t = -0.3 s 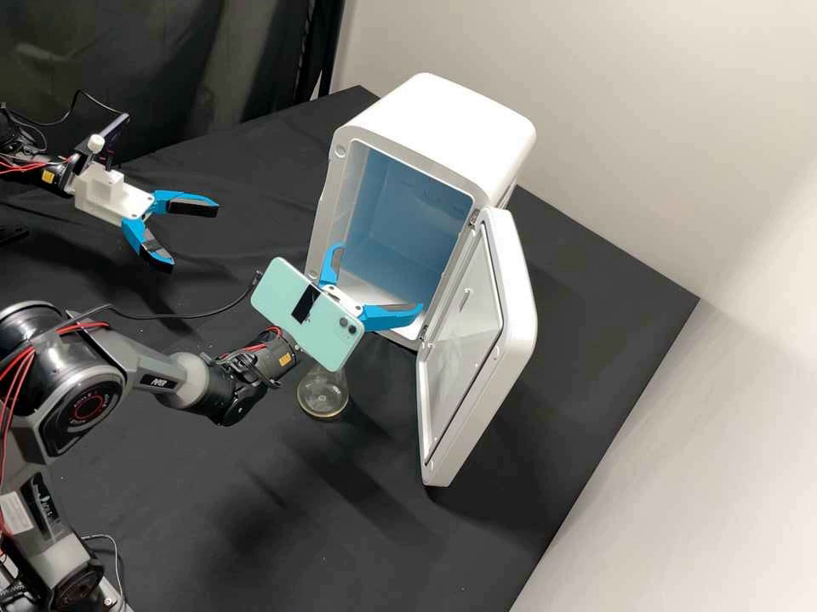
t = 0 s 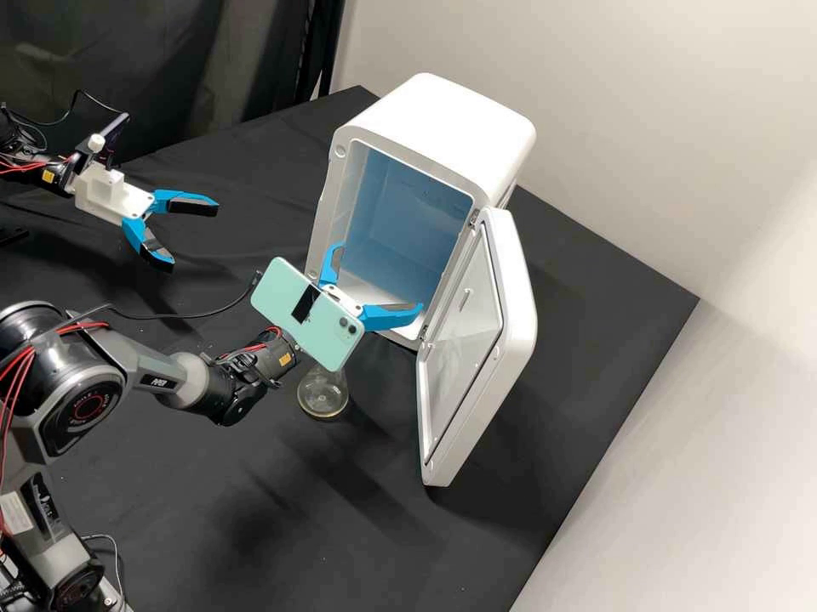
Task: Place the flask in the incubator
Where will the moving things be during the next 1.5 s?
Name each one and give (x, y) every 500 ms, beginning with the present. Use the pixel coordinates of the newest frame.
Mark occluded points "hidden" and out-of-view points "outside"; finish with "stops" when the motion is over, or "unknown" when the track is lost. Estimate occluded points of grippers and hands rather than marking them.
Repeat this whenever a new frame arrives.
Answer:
robot's right gripper: (381, 303) (370, 320) (330, 353) (307, 366)

